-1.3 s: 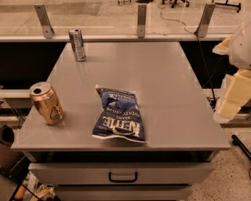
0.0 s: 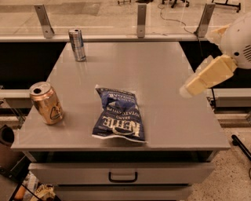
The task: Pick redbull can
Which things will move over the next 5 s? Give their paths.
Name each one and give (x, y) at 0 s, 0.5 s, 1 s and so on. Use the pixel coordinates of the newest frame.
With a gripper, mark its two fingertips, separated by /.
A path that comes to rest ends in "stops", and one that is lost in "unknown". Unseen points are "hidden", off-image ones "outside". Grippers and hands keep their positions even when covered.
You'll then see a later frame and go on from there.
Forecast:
robot gripper: (183, 94)/(186, 84) (160, 84)/(164, 75) (136, 73)/(141, 67) (137, 69)/(141, 63) (133, 64)/(137, 58) (110, 59)/(115, 52) (91, 58)/(96, 51) (79, 57)/(86, 49) (73, 53)/(82, 46) (72, 49)/(82, 42) (69, 48)/(79, 41)

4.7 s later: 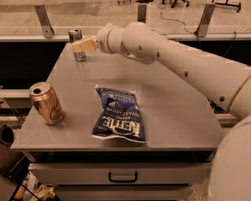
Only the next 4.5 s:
silver and blue Red Bull can: (78, 45) (78, 45) (78, 45) (78, 45) (78, 45) (77, 45) (74, 46) (71, 47) (70, 47) (71, 43)
robot gripper: (71, 47)/(82, 40) (67, 49)/(78, 41) (63, 50)/(74, 42) (59, 50)/(70, 43) (57, 47)/(68, 41) (56, 45)/(66, 39) (58, 43)/(66, 38) (59, 41)/(65, 38) (60, 41)/(65, 38) (61, 36)/(67, 33)

